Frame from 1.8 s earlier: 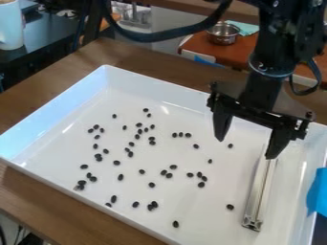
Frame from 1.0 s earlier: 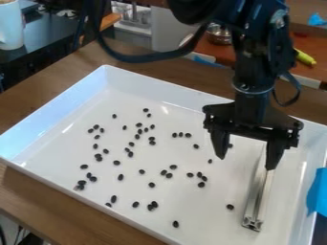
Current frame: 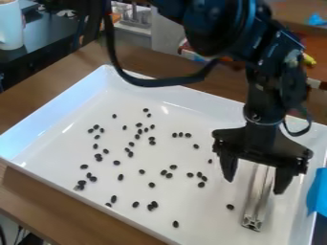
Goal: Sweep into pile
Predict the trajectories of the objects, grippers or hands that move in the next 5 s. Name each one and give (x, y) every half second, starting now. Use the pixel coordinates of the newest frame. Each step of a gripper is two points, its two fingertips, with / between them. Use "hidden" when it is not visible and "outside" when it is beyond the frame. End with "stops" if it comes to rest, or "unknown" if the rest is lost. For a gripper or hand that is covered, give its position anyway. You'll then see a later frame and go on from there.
silver metal bar: (261, 186) (249, 181) (210, 166) (170, 151) (122, 140) (72, 134) (84, 134) (128, 158) (173, 183) (201, 199) (168, 182)
black beans: (139, 161) (138, 161) (132, 158) (127, 155) (110, 153) (83, 151) (79, 150) stops
black robot gripper: (229, 182)/(278, 194) (225, 185)/(260, 195) (193, 169)/(221, 178) (160, 153)/(181, 161) (114, 141)/(131, 149) (61, 132)/(79, 141) (75, 132)/(94, 139) (117, 159)/(138, 166) (159, 185)/(183, 192) (187, 202)/(212, 210) (155, 184)/(177, 191)

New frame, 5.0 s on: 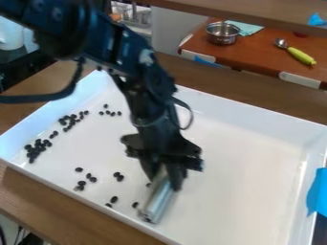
silver metal bar: (168, 182) (119, 156) (78, 141) (67, 137) (125, 116) (148, 122) (153, 122) (113, 120) (81, 122) (97, 125) (148, 169)
black beans: (78, 150) (71, 145) (63, 142) (58, 144) (57, 145) (59, 143) (60, 142) (56, 142) (53, 143) stops
black robot gripper: (155, 184)/(177, 191) (108, 156)/(127, 164) (67, 140)/(85, 148) (58, 137)/(77, 144) (115, 117)/(136, 123) (137, 125)/(157, 130) (143, 126)/(162, 129) (101, 124)/(123, 126) (68, 125)/(92, 127) (87, 126)/(109, 129) (135, 169)/(157, 173)

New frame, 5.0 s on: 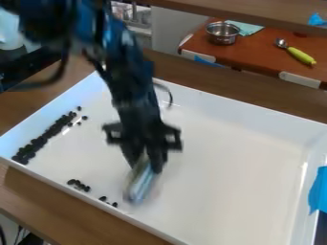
silver metal bar: (148, 169) (155, 174) (128, 163) (79, 146) (42, 141) (101, 133) (143, 168) (156, 187) (123, 174) (81, 157) (82, 139)
black beans: (53, 143) (53, 143) (53, 143) (49, 143) (40, 148) (41, 150) (41, 150) (41, 150) (40, 150) (38, 149) (37, 149)
white tray: (174, 160) (174, 160) (174, 160) (173, 159) (171, 162) (169, 164) stops
black robot gripper: (135, 169)/(157, 173) (143, 174)/(164, 181) (115, 162)/(134, 170) (68, 146)/(86, 155) (30, 142)/(50, 151) (89, 133)/(110, 140) (131, 169)/(153, 176) (145, 187)/(167, 195) (111, 174)/(131, 183) (69, 157)/(89, 166) (70, 139)/(90, 147)

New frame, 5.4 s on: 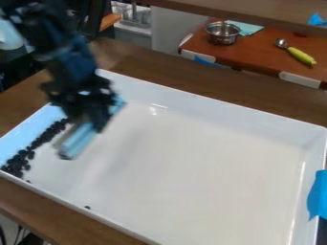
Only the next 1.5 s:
silver metal bar: (91, 125) (138, 173) (120, 174) (72, 154)
black robot gripper: (79, 124)/(99, 132) (124, 173)/(145, 181) (105, 174)/(125, 183) (58, 154)/(78, 163)

